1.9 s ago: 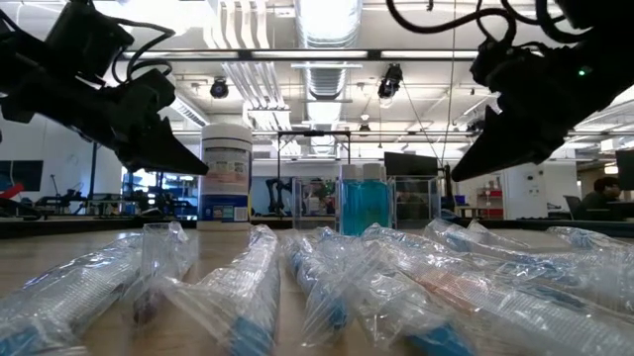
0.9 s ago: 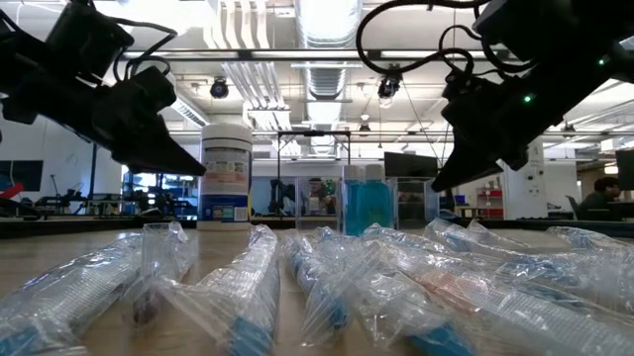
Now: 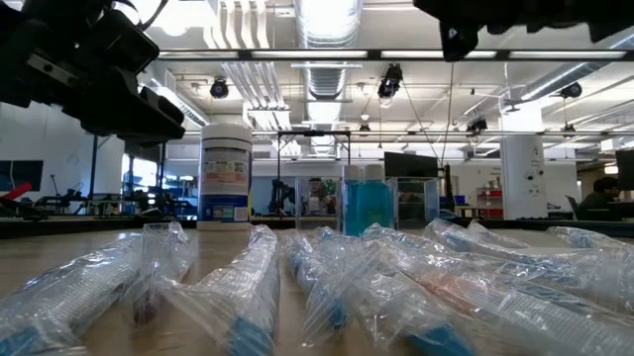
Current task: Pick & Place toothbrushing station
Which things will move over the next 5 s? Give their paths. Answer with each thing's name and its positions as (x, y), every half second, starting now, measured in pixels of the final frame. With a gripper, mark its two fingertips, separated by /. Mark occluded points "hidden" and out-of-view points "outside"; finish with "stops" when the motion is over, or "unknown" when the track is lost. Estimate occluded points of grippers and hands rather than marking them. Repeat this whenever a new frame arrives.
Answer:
wrapped purple toothbrush: (161, 265) (161, 265) (161, 265) (161, 265) (162, 265) (176, 252) (240, 191) (286, 128) (305, 91) (315, 88) (315, 101)
wrapped blue toothbrush: (250, 285) (250, 285) (250, 285) (250, 285) (250, 285) (253, 284) (270, 281) (282, 278) stops
robot's left gripper: (182, 123)/(181, 122) (148, 123)/(147, 122) (167, 201)/(146, 202) (202, 208)/(159, 222) (209, 232)/(165, 250) (205, 234)/(184, 243) (226, 198)/(226, 198) (249, 72)/(249, 72) (257, 51)/(257, 51) (264, 41)/(264, 41) (264, 41)/(264, 42)
robot's right gripper: outside (459, 58)/(459, 58) (459, 99)/(459, 99) (430, 119)/(430, 119) (399, 126)/(397, 131) (392, 133)/(390, 139) (382, 117)/(381, 123) (342, 51)/(341, 69) (315, 44)/(319, 68) (271, 81)/(278, 102) (273, 61)/(274, 65)

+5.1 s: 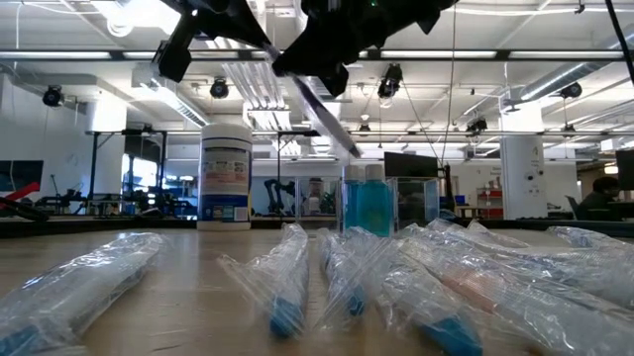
wrapped purple toothbrush: (315, 104) (338, 68) (388, 61) (402, 103) (403, 150) (398, 172) (391, 170) stops
robot's left gripper: (266, 39)/(265, 42) (254, 2)/(253, 9) outside (200, 10)/(199, 9) (199, 14)/(198, 13) (197, 18)/(196, 17) (189, 20)/(188, 19) (178, 4)/(177, 3) outside outside outside
robot's right gripper: (276, 63)/(276, 64) (293, 35)/(293, 35) outside (413, 84)/(413, 85) (392, 123)/(393, 123) (383, 139)/(385, 139) (390, 99)/(397, 108) (469, 83)/(471, 101) (569, 133)/(581, 159) (593, 227)/(617, 244) (572, 267)/(587, 272)

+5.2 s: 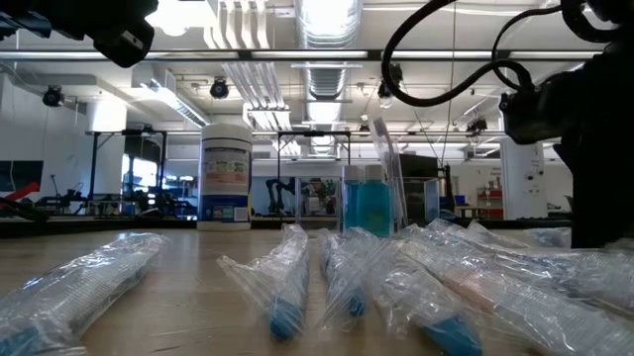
wrapped blue toothbrush: (591, 244) (525, 174) (437, 58) (360, 16) (318, 12) (306, 10) (294, 15) (275, 22) (272, 47) (294, 97) (305, 130)
robot's left gripper: outside outside (185, 5)/outside outside outside outside outside outside (272, 45)/(271, 43) (303, 87)/(302, 86) (327, 133)/(327, 132)
robot's right gripper: (561, 260)/(567, 262) (506, 184)/(506, 185) outside outside outside outside outside outside outside (437, 36)/(437, 36) (445, 69)/(444, 69)

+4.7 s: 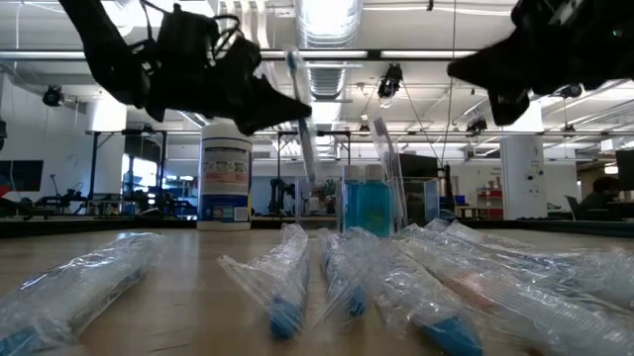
wrapped blue toothbrush: (302, 118) (307, 137) (312, 157) (312, 169) (305, 170) (299, 171) stops
wrapped purple toothbrush: (520, 251) (520, 251) (520, 251) (520, 251) (520, 251) (520, 251) (520, 251) (520, 251) (520, 251) (520, 249) (508, 233)
robot's left gripper: (311, 111)/(311, 110) (330, 146)/(330, 144) (323, 160)/(324, 159) (319, 165)/(322, 159) (292, 118)/(295, 112) (216, 56)/(210, 44) (174, 72)/(173, 71) (174, 71)/(173, 70) (173, 71)/(172, 69) (171, 74)/(170, 73) (171, 77)/(170, 76)
robot's right gripper: (448, 69)/(448, 69) (444, 67)/(444, 68) (444, 68)/(444, 68) (444, 69)/(444, 69) (446, 73)/(445, 73) (447, 80)/(447, 80) (453, 95)/(453, 95) (489, 156)/(489, 156) (476, 228)/(486, 230) (496, 259)/(507, 257) (506, 262)/(507, 261)

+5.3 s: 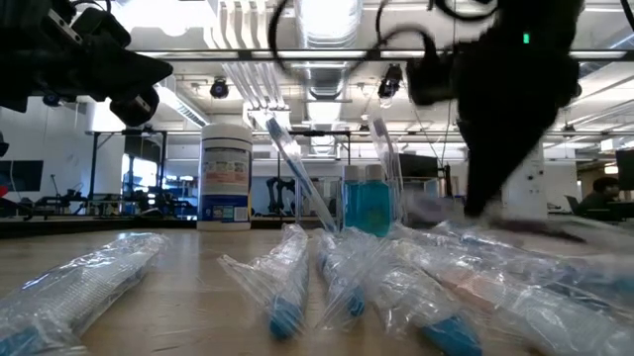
wrapped purple toothbrush: (500, 223) (429, 30) (422, 84) (415, 132) (404, 157) (397, 168) stops
robot's left gripper: (171, 77)/(170, 76) (175, 77)/(174, 75) (176, 77)/(175, 76) (180, 82)/(179, 81) (180, 81)/(179, 80) (180, 82)/(179, 80) (179, 80)/(178, 79) (169, 64)/(168, 63) (169, 62)/(169, 61) (169, 56)/(169, 55) (170, 57)/(168, 55)
robot's right gripper: (468, 212)/(468, 212) outside (393, 50)/(393, 50) (411, 107)/(411, 107) (392, 142)/(392, 142) (387, 130)/(389, 130) (400, 91)/(409, 97) (420, 37)/(423, 46) (460, 92)/(461, 95) (477, 170)/(488, 175) (476, 244)/(491, 240)

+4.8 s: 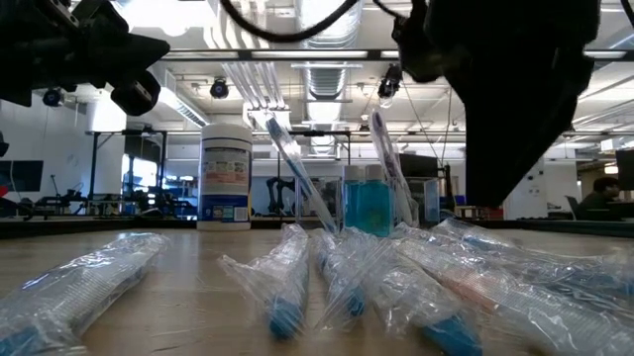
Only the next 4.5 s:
wrapped blue toothbrush: (537, 262) (550, 267) (545, 270) (529, 190) (475, 66) (393, 48) (343, 49) (332, 35) stops
robot's left gripper: (170, 56)/(168, 55) (169, 57)/(168, 56) (169, 58)/(168, 57) (170, 58)/(168, 56) (170, 59)/(169, 57) (162, 97)/(161, 96) (175, 56)/(161, 43) (215, 21)/outside outside outside
robot's right gripper: (470, 204)/(485, 207) (497, 264)/(508, 253) (524, 274)/(522, 268) (495, 225)/(494, 224) outside outside outside outside outside outside

